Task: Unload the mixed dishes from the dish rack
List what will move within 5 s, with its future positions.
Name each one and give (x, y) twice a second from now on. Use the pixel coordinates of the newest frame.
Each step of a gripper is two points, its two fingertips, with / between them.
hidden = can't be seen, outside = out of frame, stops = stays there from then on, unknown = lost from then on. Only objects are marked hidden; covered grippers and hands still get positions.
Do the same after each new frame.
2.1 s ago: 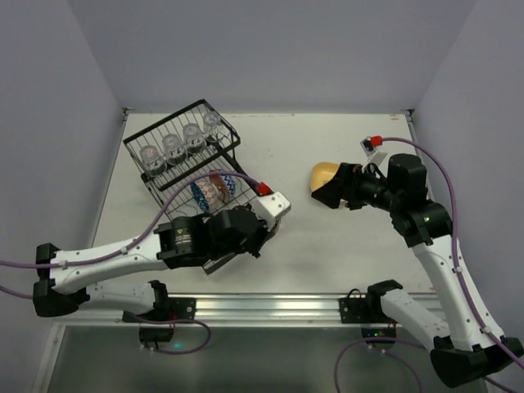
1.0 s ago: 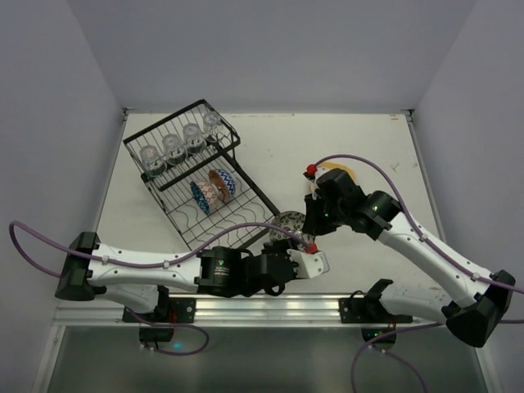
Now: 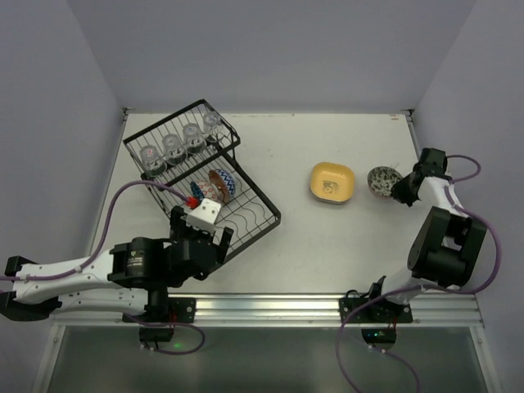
bowl with blue patterned interior: (205, 196) (205, 196) (205, 196) (205, 196) (205, 196) (205, 195) (205, 194) (205, 193) (205, 196) (204, 192) (228, 207)
robot's left gripper: (195, 221)/(227, 234) (190, 217)/(223, 228) (195, 212)/(227, 218) (194, 207)/(223, 203) (201, 203)/(222, 200) (206, 198)/(220, 196) (211, 198)/(215, 198) (212, 197)/(215, 197) (213, 199)/(216, 199) (215, 192)/(217, 192) (214, 196)/(215, 196)
robot's right gripper: (394, 195)/(395, 196) (391, 196)/(395, 201) (393, 165)/(412, 188) (348, 186)/(365, 192) (340, 207)/(355, 202) stops

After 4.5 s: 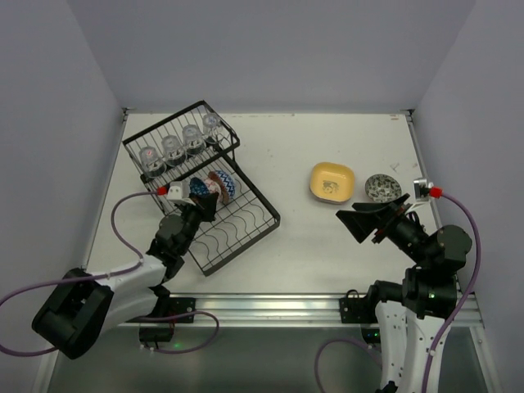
bowl with blue patterned interior: (204, 192) (229, 207) (255, 223) (275, 238) (280, 244) (282, 241) (336, 198) (379, 174) (384, 181) (383, 185) (382, 186)
robot's left gripper: (215, 192)/(217, 192) (214, 196)/(215, 196) (249, 223)/(250, 224) (285, 270)/(286, 272) (285, 266)/(286, 268) (284, 255)/(286, 269) (259, 223)/(276, 253) (196, 200)/(227, 215) (183, 192)/(214, 199) (191, 194)/(222, 202) (191, 194)/(222, 202)
robot's right gripper: (339, 210)/(354, 203) (339, 210)/(354, 203) (340, 196)/(356, 196) (303, 222)/(322, 217) (298, 243)/(307, 239) (295, 237)/(296, 237) (339, 201)/(340, 201) (397, 179)/(398, 180) (398, 190)/(398, 191) (396, 194)/(397, 195) (392, 183)/(402, 199)

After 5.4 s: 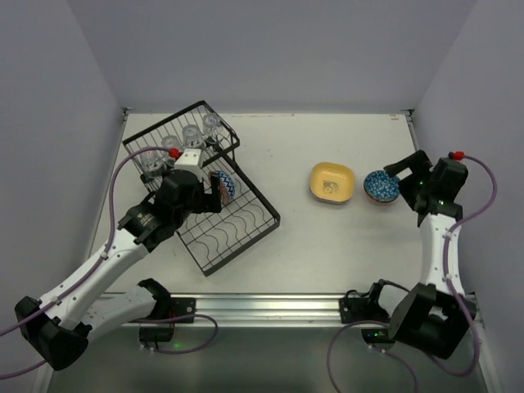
blue zigzag bowl with orange interior: (222, 187) (222, 187) (222, 187) (223, 186) (225, 186) (228, 185) (235, 182) (255, 183) (276, 210) (269, 235) (269, 233)
robot's left gripper: (190, 192)/(221, 195) (208, 196)/(233, 191) (219, 195)/(238, 190) (228, 189)/(238, 187) (233, 186)/(235, 186) (234, 188)/(236, 188) (243, 185)/(244, 185) (267, 189)/(268, 190) (292, 246)/(292, 247) (274, 259)/(274, 260) (278, 257)/(278, 259)
robot's right gripper: (386, 168)/(401, 190) (355, 185)/(368, 195) (351, 190)/(361, 197) (348, 191)/(358, 197) (346, 191)/(356, 197) (345, 191)/(356, 197) (345, 191)/(356, 196) (345, 190)/(355, 195) (309, 192)/(328, 191) (290, 233)/(305, 228) (288, 235)/(292, 234)

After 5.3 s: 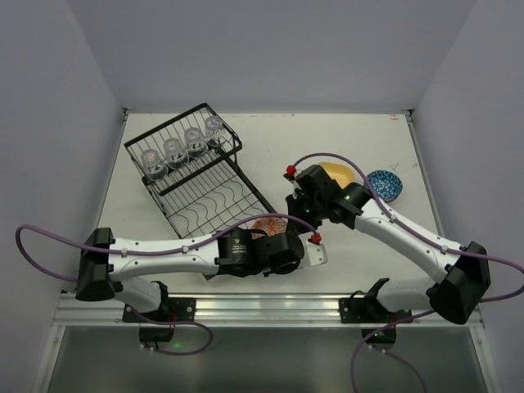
blue zigzag bowl with orange interior: (270, 233) (332, 187) (380, 176) (385, 182) stops
robot's left gripper: (278, 250)/(280, 260) (237, 215)/(259, 242) (201, 205)/(231, 221) (203, 207)/(233, 223) (207, 209)/(236, 226) (200, 205)/(232, 219) (169, 162)/(209, 161) (181, 104)/(214, 109) (200, 99)/(225, 115) (207, 115)/(225, 126) (211, 118)/(223, 126)
robot's right gripper: (288, 232)/(289, 232) (348, 193)/(349, 193) (393, 188)/(393, 188) (398, 193)/(398, 194) (395, 193)/(398, 195) (395, 176)/(408, 194) (364, 159)/(386, 175) (332, 181)/(353, 189) (326, 189)/(345, 195) stops

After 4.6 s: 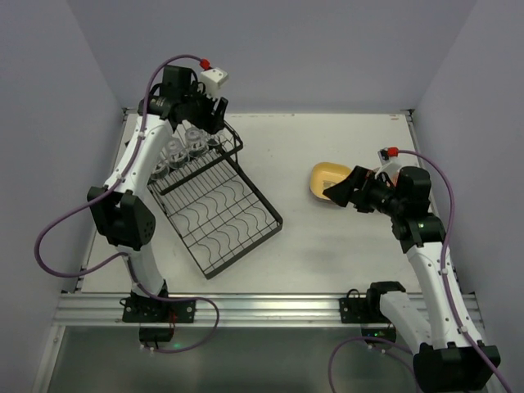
clear drinking glass: (215, 130) (213, 128) (211, 125) (210, 113) (223, 137) (231, 155) (234, 159) (262, 169) (336, 205) (358, 227) (362, 228)
robot's left gripper: (209, 117)/(224, 127) (211, 118)/(223, 125) (210, 113)/(222, 120) (204, 87)/(218, 95) (214, 125)/(225, 132) (223, 139)/(229, 144) (225, 143)/(229, 148) (212, 135)/(228, 142) (167, 148)/(199, 149) (157, 157)/(191, 159) (160, 156)/(194, 159)
robot's right gripper: (325, 191)/(344, 195) (324, 191)/(343, 195) (324, 191)/(343, 195) (318, 184)/(333, 187) (283, 177)/(282, 166) (248, 174)/(247, 166) (239, 168)/(239, 165) (255, 165)/(255, 164) (339, 213)/(340, 213) (349, 231)/(350, 232) (346, 224)/(363, 227)

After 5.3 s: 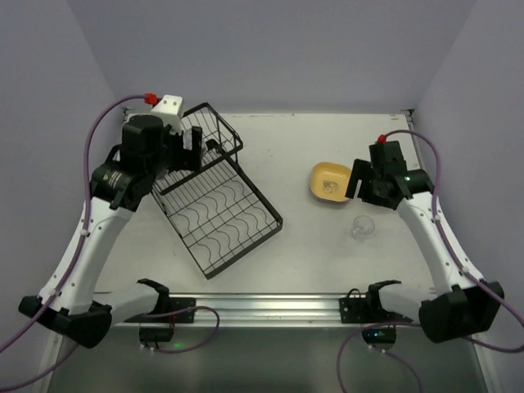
clear drinking glass: (196, 142) (196, 142) (196, 142) (195, 143) (213, 150) (231, 157) (247, 165) (251, 165) (273, 166) (311, 184) (331, 209)
robot's left gripper: (169, 147)/(203, 152) (180, 123)/(210, 135) (187, 129)/(211, 141) (187, 135)/(203, 142) (198, 126)/(212, 132) (207, 122)/(219, 131) (241, 156)/(243, 168) (246, 157)/(247, 170) (235, 142)/(247, 161) (188, 147)/(218, 157) (174, 161)/(206, 170)
robot's right gripper: (350, 195)/(376, 201) (352, 190)/(384, 196) (343, 194)/(375, 197) (341, 195)/(373, 197) (342, 193)/(375, 196) (304, 179)/(315, 172) (276, 184)/(274, 174) (257, 177)/(257, 175) (270, 171)/(270, 171) (309, 190)/(310, 190) (327, 210)/(327, 210)

